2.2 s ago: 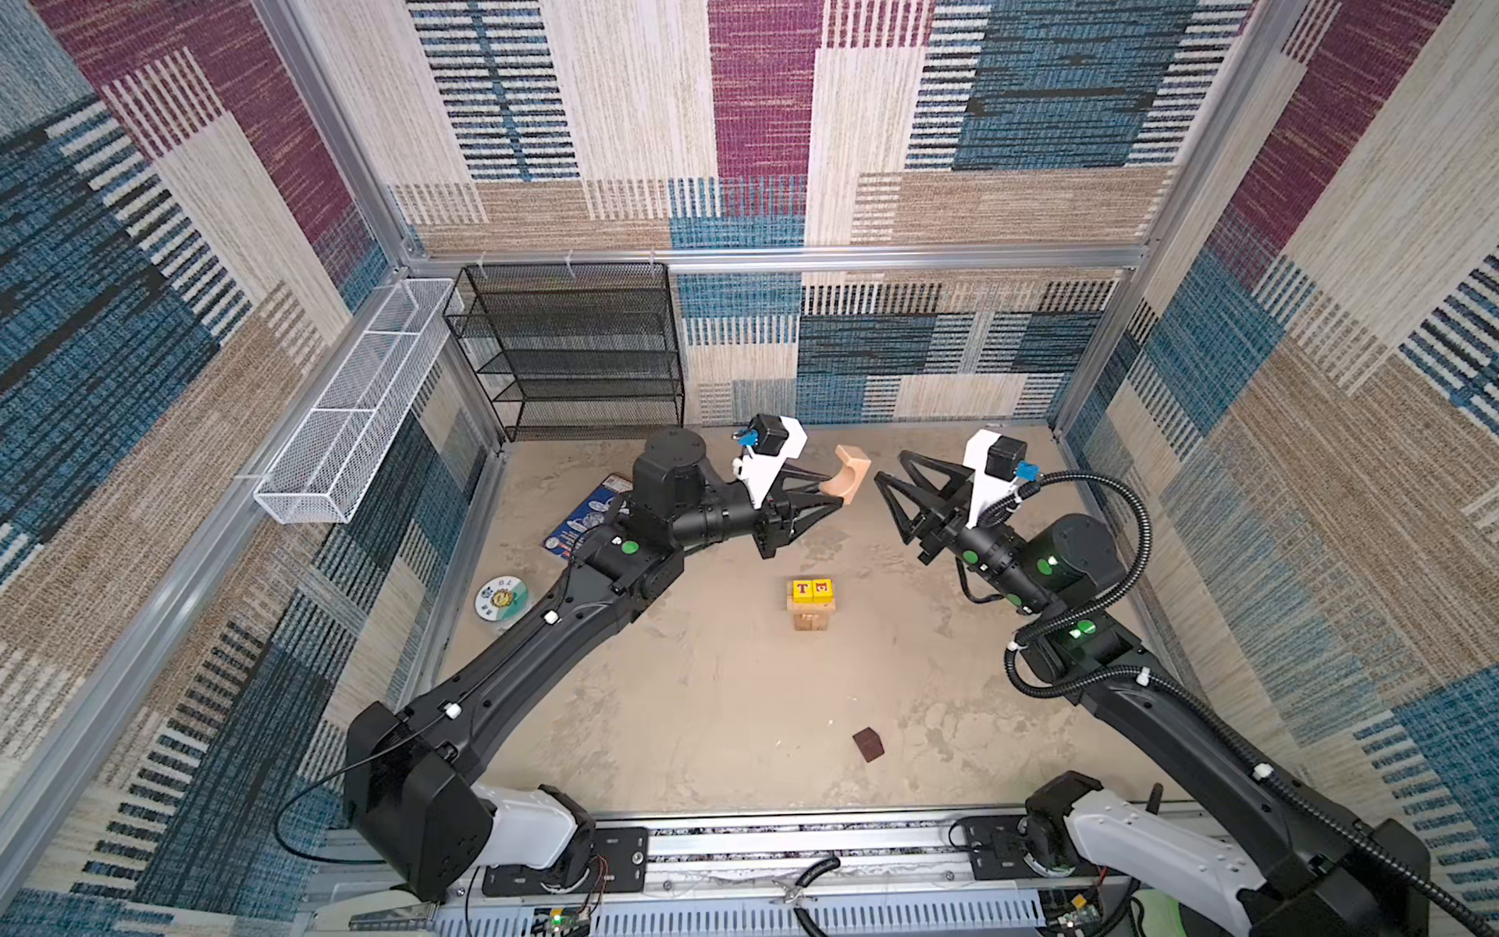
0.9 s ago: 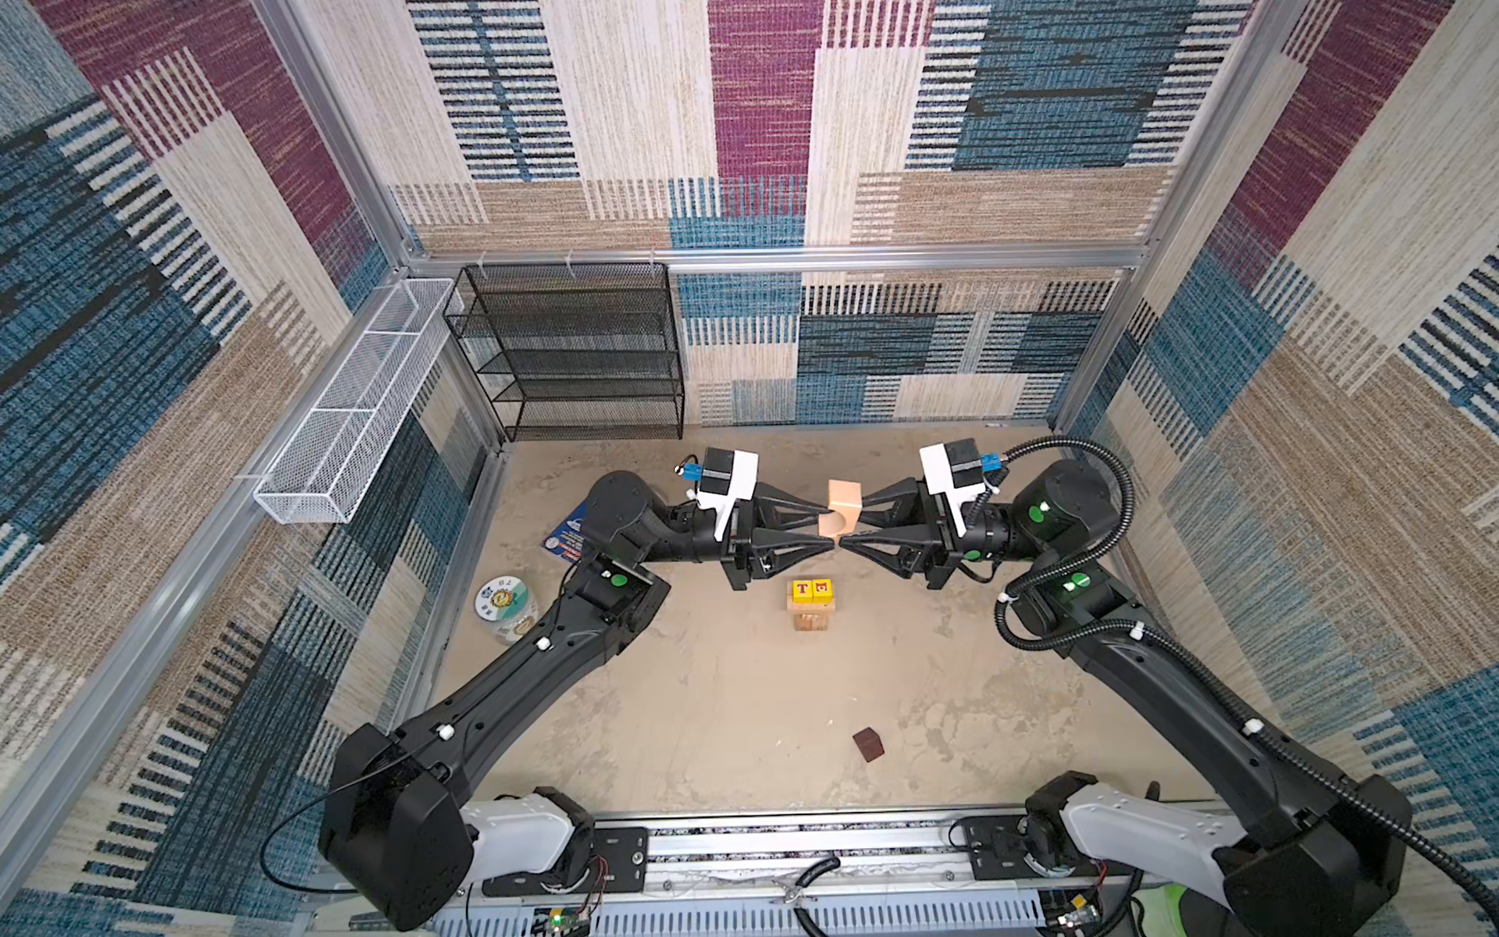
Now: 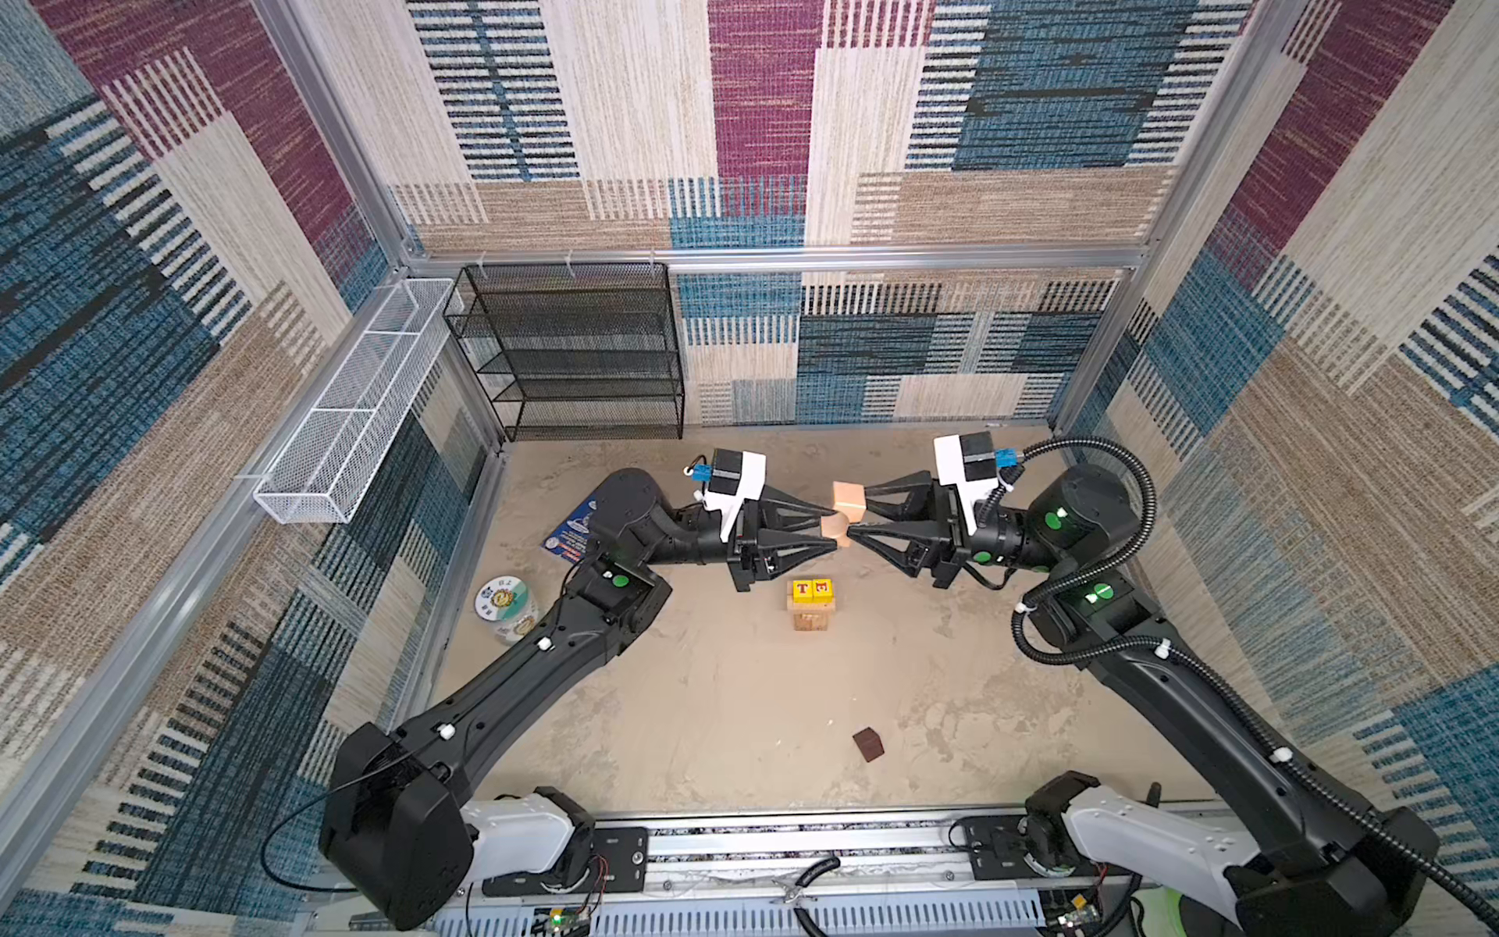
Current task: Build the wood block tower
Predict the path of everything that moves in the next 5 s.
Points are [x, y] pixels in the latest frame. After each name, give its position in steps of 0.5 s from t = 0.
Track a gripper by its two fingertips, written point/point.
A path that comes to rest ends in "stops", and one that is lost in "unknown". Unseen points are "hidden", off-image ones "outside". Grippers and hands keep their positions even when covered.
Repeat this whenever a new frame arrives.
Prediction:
light wooden arch block: [846, 513] [843, 511] [845, 512] [844, 512] [842, 510] [842, 502] [847, 474] [839, 474] [821, 539] [817, 574] [819, 580]
robot's left gripper: [832, 515]/[834, 539] [831, 514]/[833, 538] [831, 517]/[833, 541] [833, 514]/[834, 539] [834, 517]/[835, 542] [816, 497]/[826, 530] [771, 457]/[804, 497] [725, 483]/[753, 507] [722, 536]/[745, 561] stops
robot's right gripper: [848, 528]/[848, 498] [845, 528]/[845, 508] [848, 531]/[848, 511] [848, 532]/[847, 505] [844, 526]/[844, 507] [845, 502]/[849, 485] [850, 469]/[859, 459] [839, 473]/[852, 477] [804, 525]/[821, 529] [806, 565]/[823, 565] [808, 574]/[825, 574]

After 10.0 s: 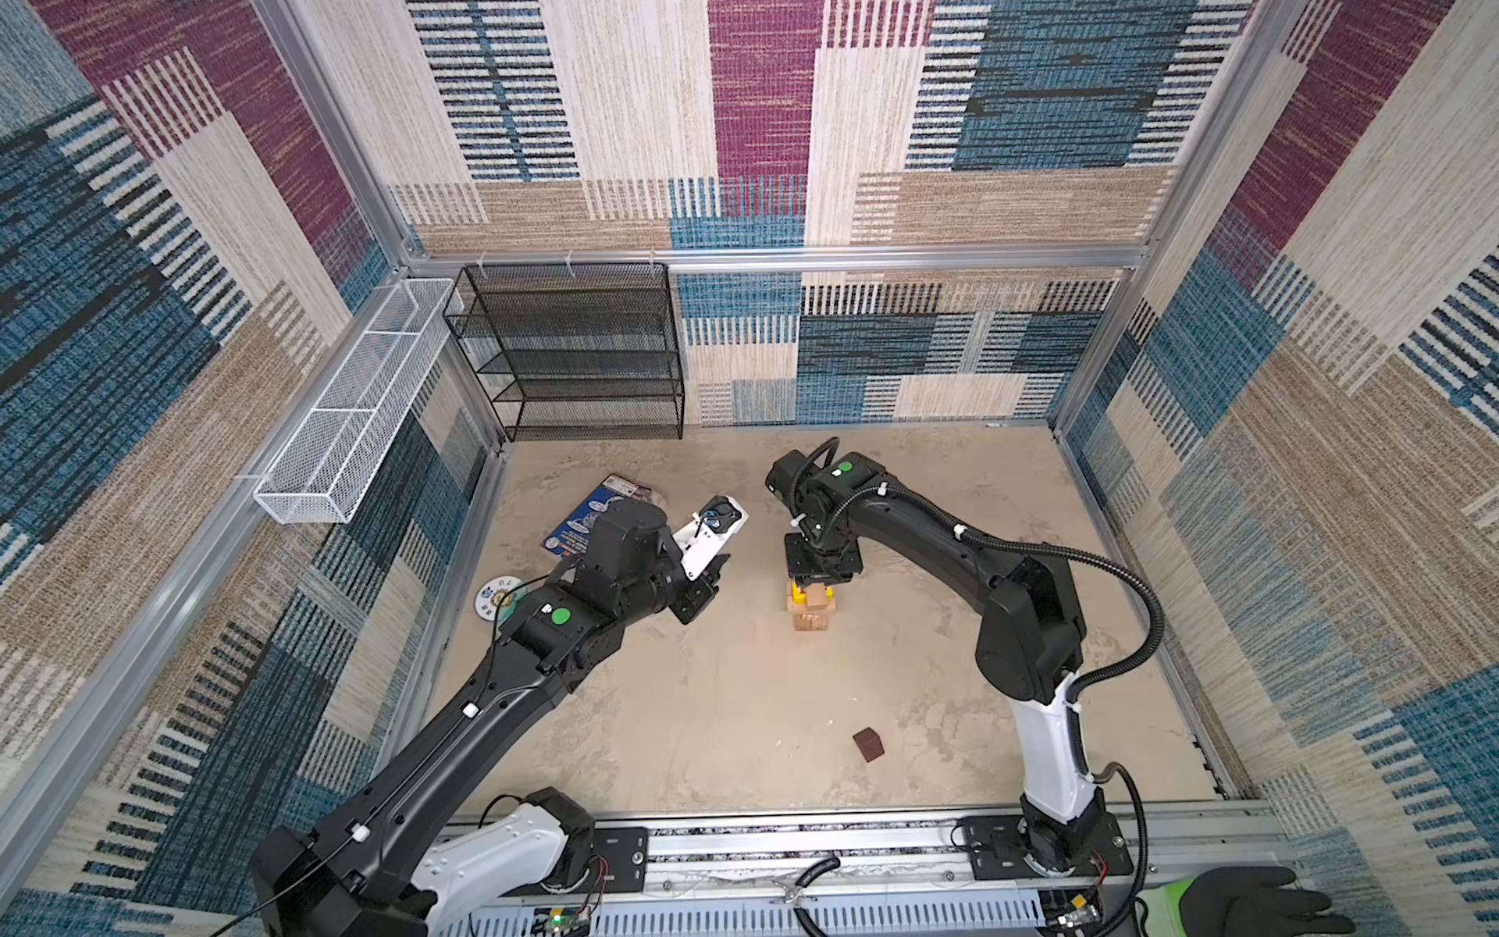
robot's left gripper: [717, 547]/[726, 557] [717, 547]/[726, 557] [715, 546]/[725, 557] [714, 540]/[734, 563] [767, 590]/[781, 633] [793, 635]/[797, 696] stops
robot's right gripper: [804, 584]/[825, 582] [803, 585]/[824, 583] [798, 576]/[830, 574] [808, 591]/[838, 585] [852, 668]/[879, 660] [865, 750]/[896, 738] [864, 758]/[895, 746] [864, 758]/[895, 746] [857, 755]/[885, 743] [859, 755]/[880, 746] [857, 745]/[874, 738]

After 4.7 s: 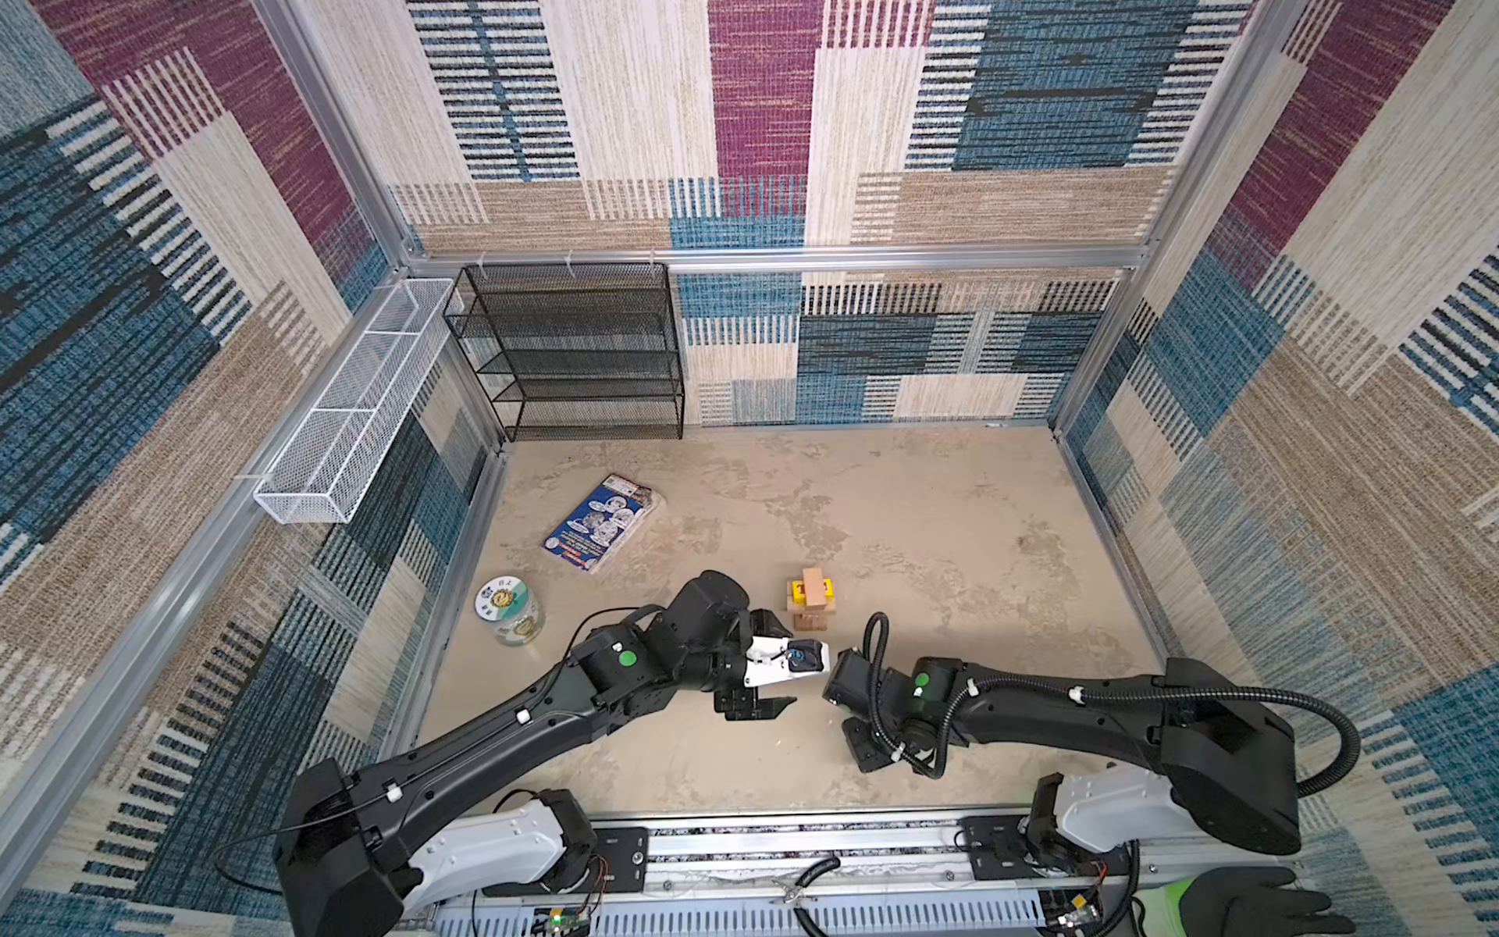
robot's left gripper: [789, 637]/[792, 697] [776, 618]/[783, 673] [732, 544]/[760, 594] [752, 591]/[774, 641] [746, 588]/[769, 638] stops
robot's right gripper: [859, 751]/[877, 744] [846, 728]/[864, 722] [835, 623]/[854, 622] [817, 584]/[835, 582] [812, 581]/[831, 579] [808, 581]/[827, 579] [807, 584]/[826, 582] [804, 579]/[822, 577] stops

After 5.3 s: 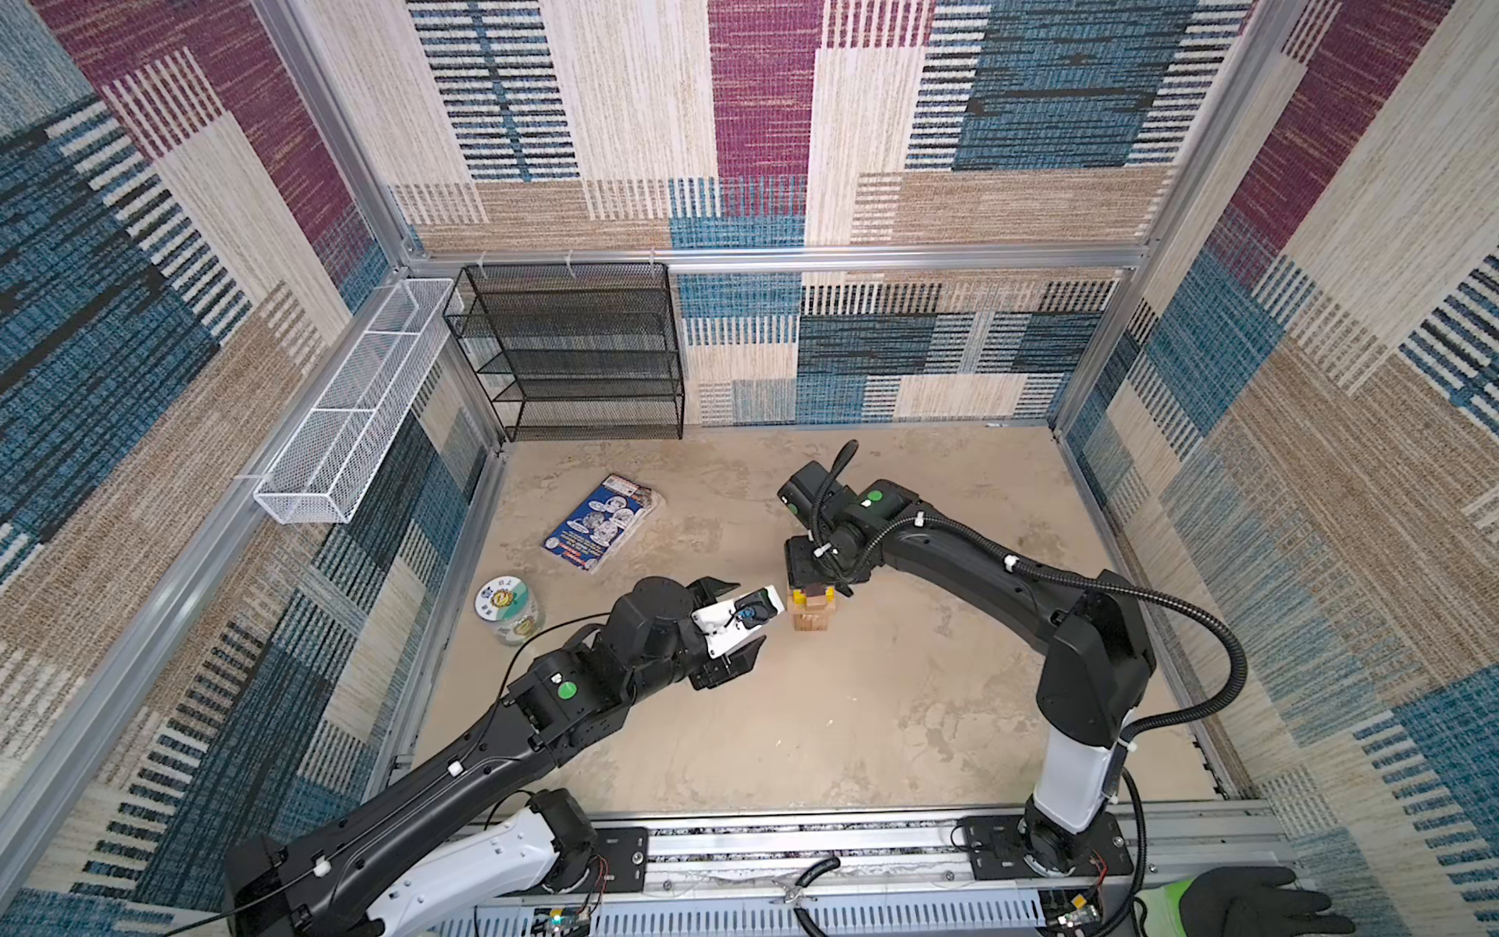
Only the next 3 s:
robot's left gripper: [736, 586]/[760, 635] [721, 555]/[752, 597] [672, 506]/[716, 524] [533, 550]/[585, 545] [552, 582]/[599, 578] [552, 566]/[610, 559] [550, 569]/[608, 560]
robot's right gripper: [793, 575]/[833, 571] [801, 556]/[850, 552] [833, 478]/[875, 489] [1007, 524]/[1068, 551] [981, 551]/[1043, 563] [970, 544]/[1031, 547] [970, 544]/[1030, 547]

